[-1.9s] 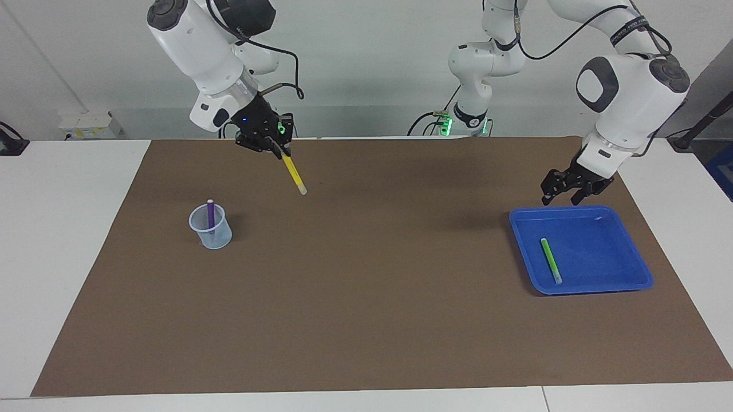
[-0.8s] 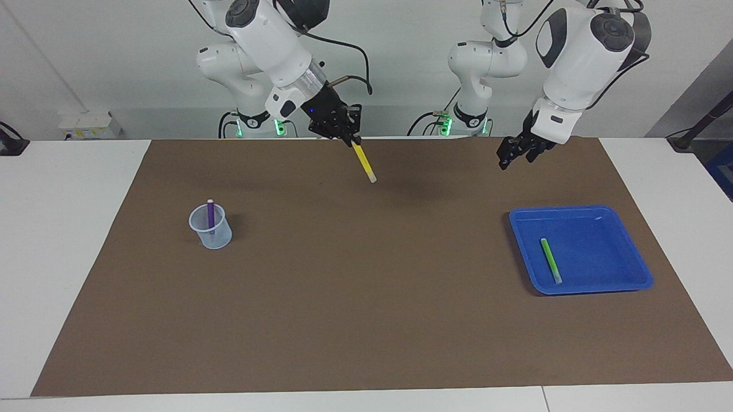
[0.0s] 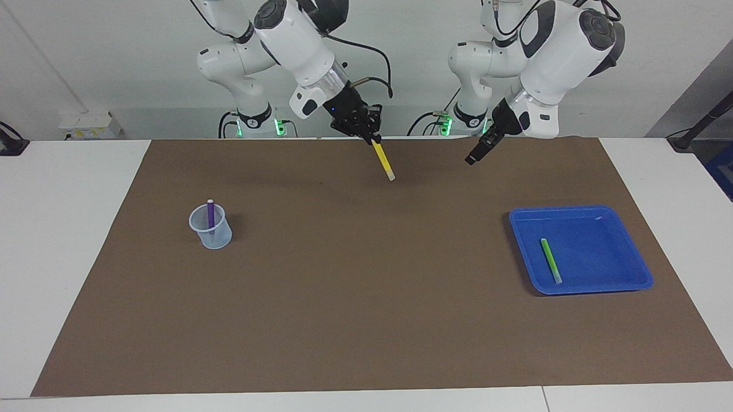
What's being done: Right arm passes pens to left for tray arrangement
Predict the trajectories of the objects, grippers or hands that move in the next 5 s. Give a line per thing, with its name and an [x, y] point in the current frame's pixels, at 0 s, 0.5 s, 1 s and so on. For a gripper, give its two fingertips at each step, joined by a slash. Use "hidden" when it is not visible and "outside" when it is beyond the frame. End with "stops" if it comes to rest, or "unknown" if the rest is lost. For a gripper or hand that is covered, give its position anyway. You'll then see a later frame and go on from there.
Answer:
robot's left gripper: [467, 161]/[480, 145] [438, 160]/[447, 144] [422, 158]/[429, 142] [404, 160]/[409, 144] [393, 161]/[395, 145] [393, 164]/[393, 149] [394, 165]/[394, 151] stops

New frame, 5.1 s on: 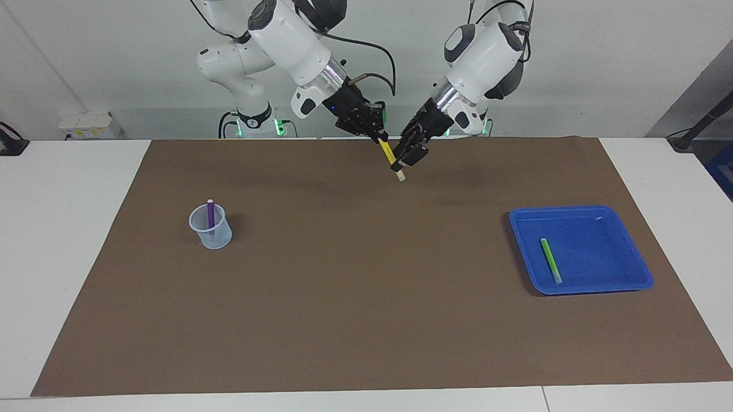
yellow pen: [392, 160] [392, 160] [392, 160] [392, 160] [392, 160] [392, 159] [392, 159] [393, 159] [401, 159] [447, 163] [495, 166]
robot's left gripper: [394, 170]/[393, 157] [388, 171]/[388, 158] [387, 170]/[387, 160] [387, 170]/[387, 159] [386, 167]/[386, 163] [386, 167]/[386, 163] [386, 167]/[386, 163] [386, 167]/[386, 163] [391, 166]/[392, 162] [434, 170]/[436, 167] [493, 175]/[497, 172]
robot's right gripper: [381, 141]/[386, 139] [381, 141]/[386, 139] [381, 141]/[386, 139] [380, 141]/[386, 140] [380, 142]/[386, 140] [380, 142]/[386, 140] [378, 142]/[387, 140] [364, 139]/[394, 132] [332, 143]/[365, 137] [265, 160]/[300, 154] [226, 178]/[262, 174]

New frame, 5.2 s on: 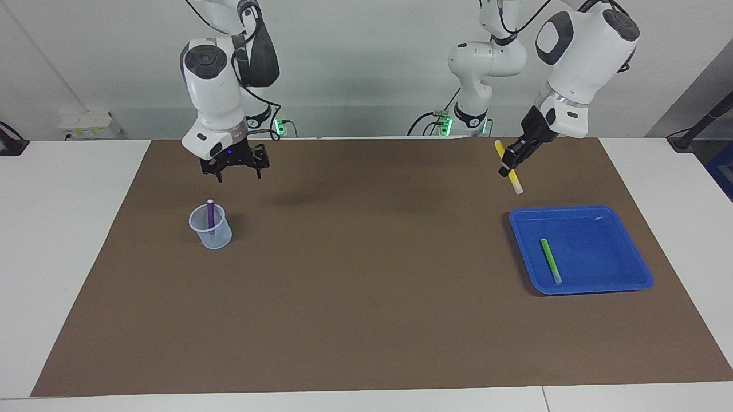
yellow pen: [508, 167] [541, 168] [565, 168] [574, 166] [585, 182] [585, 207] [582, 234] [581, 243] [579, 254] stops
purple pen: [212, 223] [212, 223] [211, 223] [211, 223] [209, 222] [216, 209] [227, 192] [263, 188] [313, 181] [344, 176] [359, 173]
robot's left gripper: [507, 174]/[511, 172] [535, 176]/[539, 174] [560, 173]/[566, 172] [567, 170]/[574, 170] [581, 179]/[588, 179] [580, 217]/[587, 217] [577, 236]/[583, 236] [577, 251]/[583, 250] [574, 258]/[580, 258] [574, 261]/[581, 260] [574, 264]/[580, 264]
robot's right gripper: [217, 182]/[253, 179] [189, 197]/[223, 193] [197, 204]/[219, 200] [204, 203]/[211, 202] [203, 204]/[209, 202] [189, 186]/[196, 185] [214, 171]/[221, 168] [270, 163]/[276, 161] [324, 153]/[330, 151] [337, 152]/[343, 151] [354, 150]/[360, 149]

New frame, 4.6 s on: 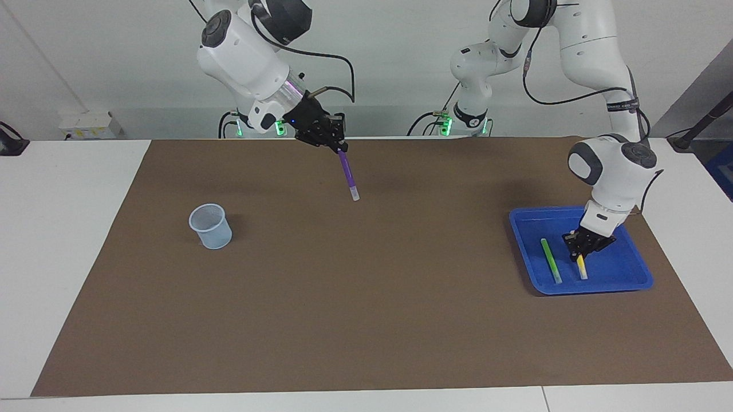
purple pen: [348, 175] [360, 173] [367, 171] [376, 168] stops
robot's left gripper: [574, 261]/[581, 260] [573, 265]/[580, 264] [567, 265]/[586, 264] [566, 265]/[588, 264] [562, 265]/[589, 263] [561, 255]/[590, 253] [558, 225]/[587, 222] [513, 179]/[545, 178] [487, 173]/[519, 166] stops
robot's right gripper: [340, 151]/[346, 150] [355, 150]/[361, 149] [359, 150]/[365, 148] [368, 147]/[373, 145] stops

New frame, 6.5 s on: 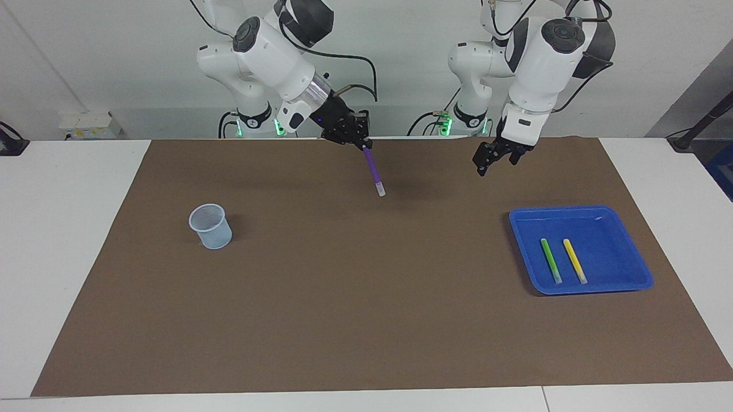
purple pen: [373, 171] [373, 171] [373, 172] [373, 172] [376, 169] [393, 157] [407, 153] stops
robot's left gripper: [484, 173]/[515, 164] [462, 168]/[487, 153] [462, 166]/[485, 150] [462, 166]/[482, 151] [456, 170]/[469, 153] [442, 173]/[451, 156] [424, 170]/[432, 153] [410, 164]/[419, 147] [404, 160]/[414, 144] [399, 158]/[408, 143] [399, 157]/[407, 145]
robot's right gripper: [366, 148]/[371, 146] [366, 149]/[371, 147] [363, 151]/[368, 149] [365, 149]/[370, 147] [368, 147]/[373, 145] [384, 135]/[390, 133] [396, 130]/[402, 127] stops

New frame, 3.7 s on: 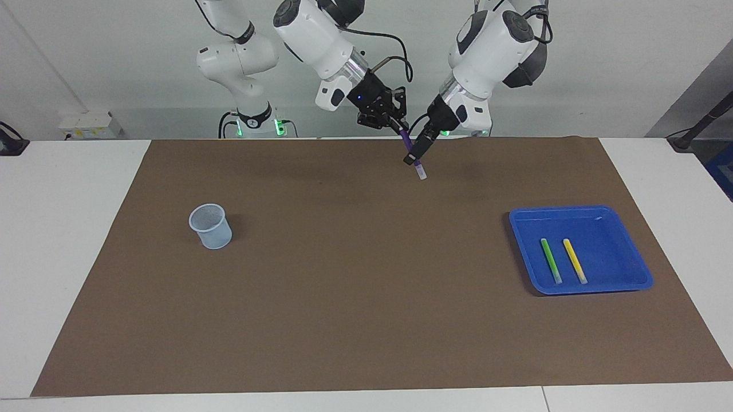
robot's left gripper: [407, 162]/[417, 146] [401, 159]/[411, 143] [399, 157]/[407, 145] [399, 157]/[406, 146] [399, 157]/[405, 147] stops
robot's right gripper: [402, 132]/[408, 129] [401, 133]/[407, 130] [401, 134]/[407, 131] [397, 134]/[403, 131] [397, 134]/[402, 131] [397, 134]/[402, 131] [396, 135]/[402, 132] [396, 135]/[402, 132] [386, 140]/[403, 130] [340, 148]/[373, 137] [282, 160]/[316, 151]

